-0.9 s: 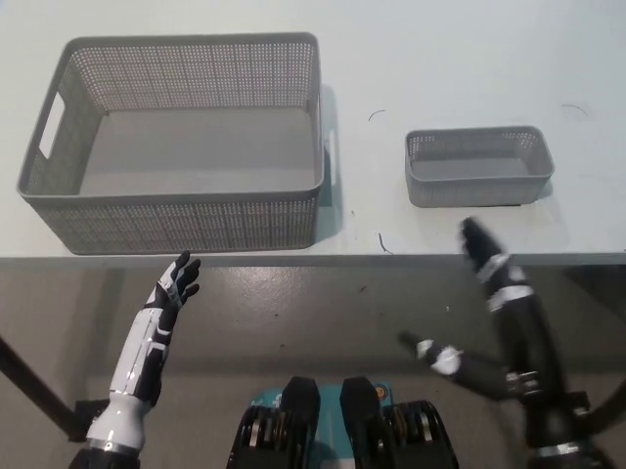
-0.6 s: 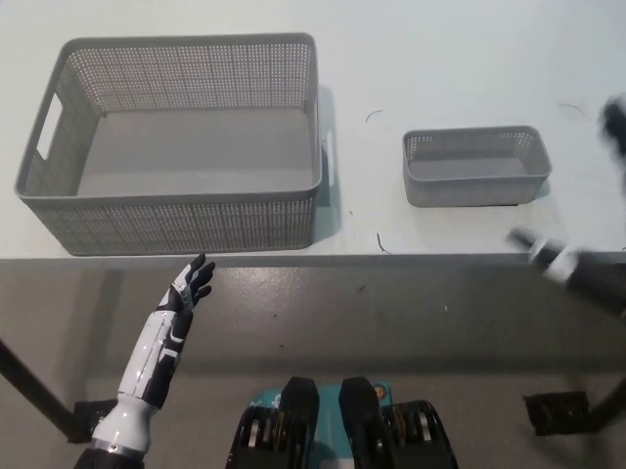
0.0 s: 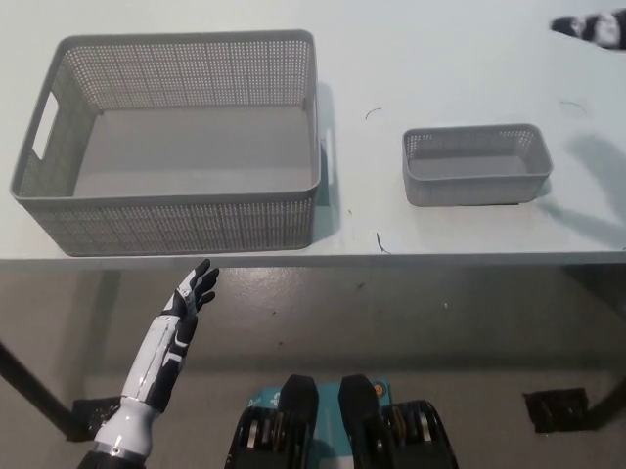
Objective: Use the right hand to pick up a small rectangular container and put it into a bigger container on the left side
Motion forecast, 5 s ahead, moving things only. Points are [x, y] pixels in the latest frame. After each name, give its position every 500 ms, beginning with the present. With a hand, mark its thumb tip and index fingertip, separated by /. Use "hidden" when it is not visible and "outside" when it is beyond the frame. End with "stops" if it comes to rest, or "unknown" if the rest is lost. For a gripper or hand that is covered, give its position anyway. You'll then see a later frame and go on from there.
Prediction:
small gray rectangular basket: [478, 165] [478, 165] [478, 165] [478, 165] [480, 161] [486, 152] [484, 143] [495, 52] hidden hidden [158, 29]
left robot hand: [192, 316]/[207, 260] [196, 320]/[209, 264] [201, 330]/[213, 274] [202, 334]/[214, 278] [202, 331]/[214, 273] [202, 330]/[214, 272] [202, 328]/[214, 270] [202, 324]/[214, 265] [203, 325]/[215, 266] [213, 328]/[224, 268] [222, 330]/[235, 271]
right robot hand: [551, 24]/[624, 0] [468, 73]/[489, 0] [478, 110]/[455, 37] [461, 162]/[432, 93] [459, 185]/[430, 117] [468, 199]/[438, 127] [437, 184]/[445, 115] [446, 90]/[463, 18] outside outside [112, 77]/[135, 0]

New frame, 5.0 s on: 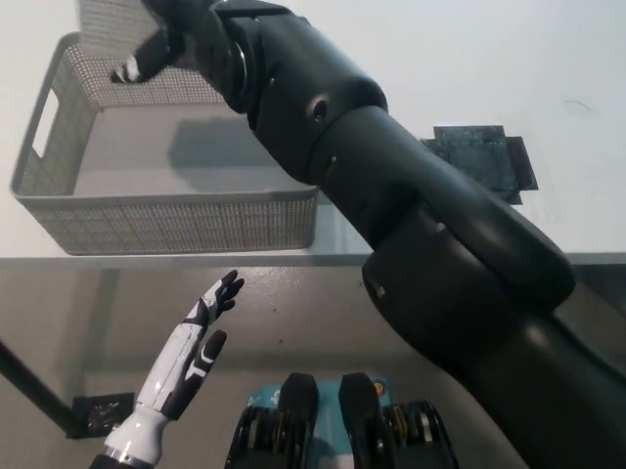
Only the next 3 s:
small gray rectangular basket: [158, 29] [230, 114] [237, 117] stops
left robot hand: [222, 330]/[235, 271] [230, 331]/[245, 269] [231, 331]/[246, 268] [232, 334]/[246, 273] [232, 340]/[246, 282] [232, 344]/[246, 288] [231, 345]/[246, 289]
right robot hand: [112, 77]/[135, 0] [136, 83]/[132, 0] [112, 1]/[132, 0] outside outside [353, 413]/[362, 292] [376, 415]/[400, 286]

